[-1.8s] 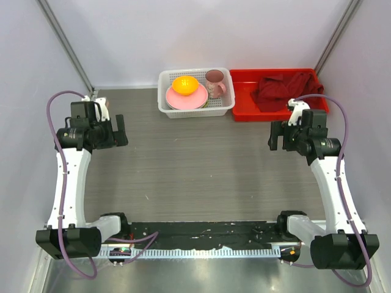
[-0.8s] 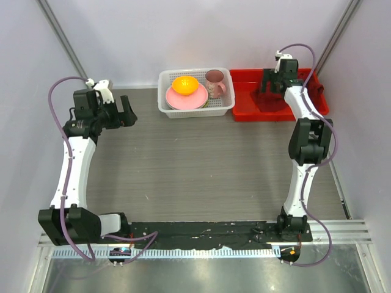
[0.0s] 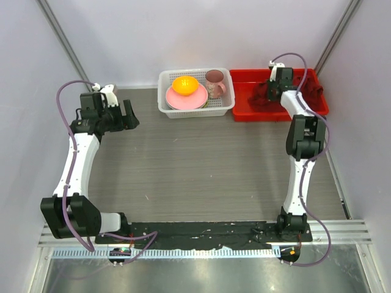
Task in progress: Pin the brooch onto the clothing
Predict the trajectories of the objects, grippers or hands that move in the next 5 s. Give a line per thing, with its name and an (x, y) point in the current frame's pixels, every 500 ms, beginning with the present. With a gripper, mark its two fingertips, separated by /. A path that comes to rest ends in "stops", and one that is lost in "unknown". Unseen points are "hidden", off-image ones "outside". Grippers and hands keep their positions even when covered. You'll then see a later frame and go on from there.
red t-shirt: (286, 93) (264, 82) (246, 97) (237, 146) (237, 149) (236, 150) (224, 154) (209, 159) (206, 159) (206, 159) (217, 160)
robot's left gripper: (121, 124)/(138, 121) (125, 121)/(138, 119) (127, 119)/(137, 119) (143, 142)/(152, 149) (173, 142)/(177, 154) (198, 135)/(198, 149) (185, 148)/(185, 148) (165, 156)/(165, 156) stops
robot's right gripper: (270, 95)/(270, 95) (291, 32)/(291, 32) (253, 42)/(253, 42) (260, 130)/(276, 126) (250, 162)/(259, 150) (259, 181)/(265, 171) (271, 165)/(271, 165) (245, 152)/(254, 136) (214, 176)/(216, 158) (237, 153)/(237, 153) (271, 173)/(276, 153)

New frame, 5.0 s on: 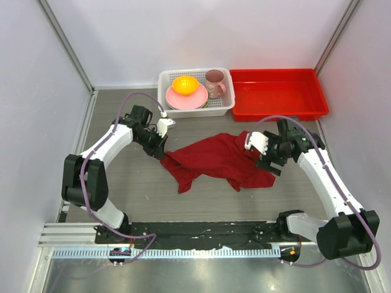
red t-shirt: (218, 161) (218, 161) (217, 162) (215, 172) (216, 175) (217, 174) (218, 173) (214, 168) (222, 170) stops
robot's left gripper: (164, 157)/(164, 157) (164, 158)/(164, 158) (164, 158)/(164, 158) (159, 166)/(159, 166) (162, 167)/(162, 167) (162, 165)/(162, 165) (163, 164)/(163, 164) (162, 158)/(162, 158) (187, 185)/(187, 192) (180, 185)/(181, 200) (208, 185)/(204, 196)
robot's right gripper: (267, 170)/(272, 150) (229, 179)/(231, 163) (231, 172)/(231, 172) (238, 199)/(238, 184) (213, 193)/(213, 182) (207, 208)/(208, 196) (203, 207)/(204, 196) (219, 165)/(219, 165) (250, 129)/(250, 129) (259, 142)/(259, 142) (259, 143)/(259, 143)

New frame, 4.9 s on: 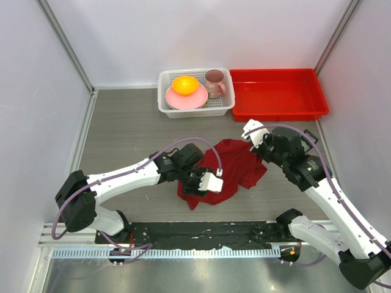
red t-shirt: (224, 171) (224, 171) (224, 171) (203, 164) (164, 158) (160, 169) (156, 169) (156, 168) (158, 168) (165, 170) (169, 172)
robot's left gripper: (203, 183)/(200, 195) (208, 193)/(202, 203) (204, 198)/(203, 200) (180, 135)/(180, 135) (154, 102)/(154, 102) (140, 130)/(140, 130) (128, 131)/(128, 131) (131, 133)/(131, 133) (132, 135)/(132, 135) (138, 140)/(138, 140) (139, 148)/(139, 148)
robot's right gripper: (259, 143)/(259, 143) (260, 144)/(260, 144) (260, 144)/(260, 144) (258, 116)/(258, 116) (247, 83)/(253, 76) (202, 168)/(207, 153) (178, 176)/(180, 164) (176, 180)/(177, 168) (179, 171)/(179, 171) (199, 152)/(199, 152) (215, 180)/(215, 180)

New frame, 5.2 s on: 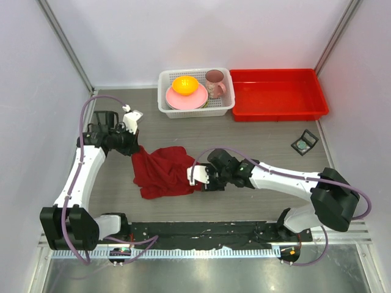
red t-shirt: (167, 172) (166, 172) (172, 157) (182, 131) (194, 144) (208, 160) (201, 204) stops
robot's left gripper: (139, 149)/(139, 149) (139, 150)/(139, 150) (139, 148)/(139, 148) (129, 92)/(129, 92) (98, 127)/(98, 127) (99, 93)/(99, 93) (131, 137)/(144, 139) (138, 141)/(147, 147) (165, 150)/(170, 160) (172, 150)/(174, 156) (174, 149)/(175, 157)
robot's right gripper: (211, 184)/(210, 172) (207, 182)/(206, 168) (209, 170)/(209, 170) (226, 92)/(226, 92) (289, 81)/(289, 81) (309, 76)/(309, 76) (243, 139)/(259, 130) (247, 148)/(257, 141) (256, 159)/(262, 154) (263, 159)/(263, 159) (260, 163)/(268, 157)

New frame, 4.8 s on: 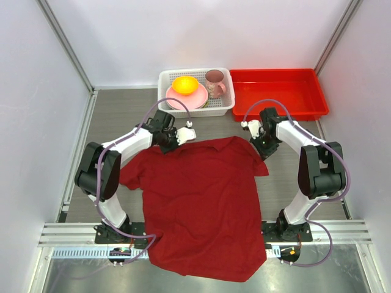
red t-shirt: (200, 206) (200, 206) (200, 206) (200, 204) (200, 203) (200, 201) stops
robot's left gripper: (174, 148)/(174, 151) (175, 149)/(177, 159) (177, 153)/(178, 160) (180, 134)/(180, 134) (179, 134)/(179, 134) (179, 134)/(179, 134) (174, 129)/(175, 130) (157, 119)/(165, 127) (158, 142)/(165, 149) (156, 151)/(162, 156) (153, 150)/(157, 153)
robot's right gripper: (263, 159)/(264, 159) (259, 165)/(265, 160) (263, 166)/(263, 166) (270, 152)/(270, 152) (260, 170)/(268, 164) (264, 170)/(264, 170) (278, 151)/(278, 151) (271, 148)/(278, 143) (261, 168)/(267, 163) (265, 166)/(265, 166) (280, 160)/(285, 153)

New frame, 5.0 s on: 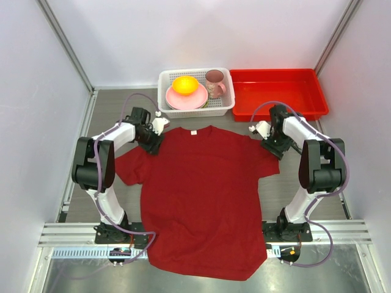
red t-shirt: (202, 198) (202, 198) (201, 197) (201, 191) (200, 186) (200, 186) (200, 186) (200, 185) (194, 178) (189, 174) (190, 174)
robot's left gripper: (152, 149)/(157, 153) (126, 145)/(134, 149) (119, 157)/(123, 159) (121, 142)/(124, 143) (129, 152)/(136, 158) (195, 188)/(194, 203) (244, 223)/(245, 235) (231, 207)/(232, 210) (209, 181)/(209, 182) (210, 180)/(212, 192) (227, 204)/(228, 218)
robot's right gripper: (280, 159)/(286, 151) (268, 154)/(276, 147) (265, 162)/(271, 156) (267, 150)/(274, 144) (252, 158)/(258, 148) (257, 166)/(264, 161) (258, 158)/(267, 156) (258, 158)/(266, 156) (258, 160)/(266, 157) (258, 160)/(265, 158) (257, 167)/(262, 165)

